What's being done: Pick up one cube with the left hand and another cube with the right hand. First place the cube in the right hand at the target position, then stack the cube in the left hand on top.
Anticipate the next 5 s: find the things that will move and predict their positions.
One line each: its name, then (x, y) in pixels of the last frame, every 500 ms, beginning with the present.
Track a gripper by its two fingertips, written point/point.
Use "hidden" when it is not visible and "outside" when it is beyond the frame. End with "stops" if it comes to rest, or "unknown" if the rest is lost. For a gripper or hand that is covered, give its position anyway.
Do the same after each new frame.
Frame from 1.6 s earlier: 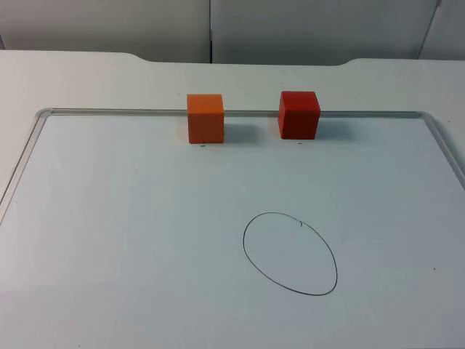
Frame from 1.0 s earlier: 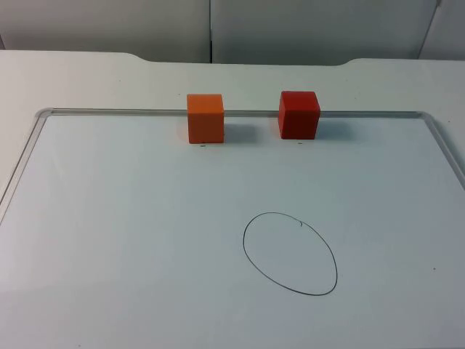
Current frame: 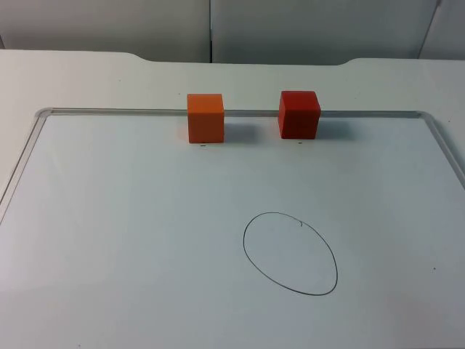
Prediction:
left gripper: outside outside outside outside outside outside outside outside outside (150, 38)/(243, 41) (170, 65)/(254, 64)
right gripper: outside outside (265, 101)/(337, 103) (269, 114)/(334, 116) (285, 112)/(325, 111) outside outside outside outside outside outside

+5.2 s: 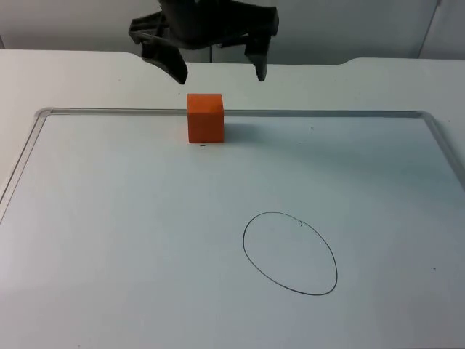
red cube: hidden hidden hidden hidden hidden hidden hidden hidden (373, 160) (320, 212) (296, 233)
orange cube: (206, 119) (206, 119) (208, 105) (222, 40) (230, 0) hidden hidden hidden hidden hidden hidden
left gripper: (182, 83)/(262, 80) (176, 103)/(252, 103) (171, 119)/(244, 121) outside outside outside outside outside outside outside outside
right gripper: outside outside outside outside outside outside outside outside (349, 169)/(402, 139) (297, 221)/(343, 194) (274, 243)/(316, 219)

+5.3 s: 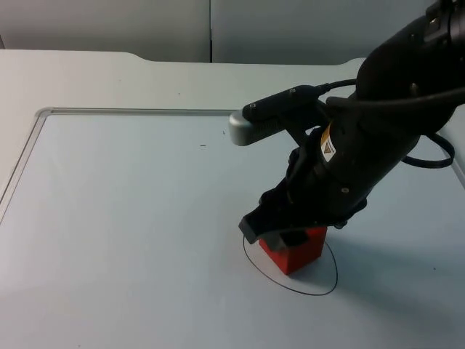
orange cube: hidden hidden hidden hidden (119, 103) (278, 144) (294, 171) (291, 189) (295, 205) (307, 210) (304, 210)
left gripper: outside outside outside outside (101, 80)/(142, 128) (260, 118)/(296, 167) (277, 147)/(312, 193) (273, 169)/(305, 214) (277, 185)/(310, 230) (289, 190)/(322, 235) (277, 192)/(320, 242)
right gripper: (272, 247)/(312, 222) (275, 249)/(315, 225) (267, 202)/(342, 167) (270, 121)/(350, 90) outside outside outside outside outside outside outside

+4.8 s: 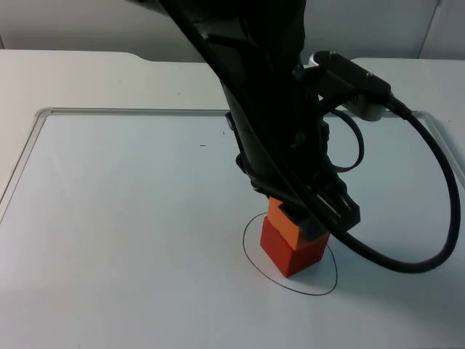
left gripper: (285, 190)/(317, 235) (266, 194)/(325, 252) (269, 156)/(342, 220) outside outside outside outside outside outside outside outside

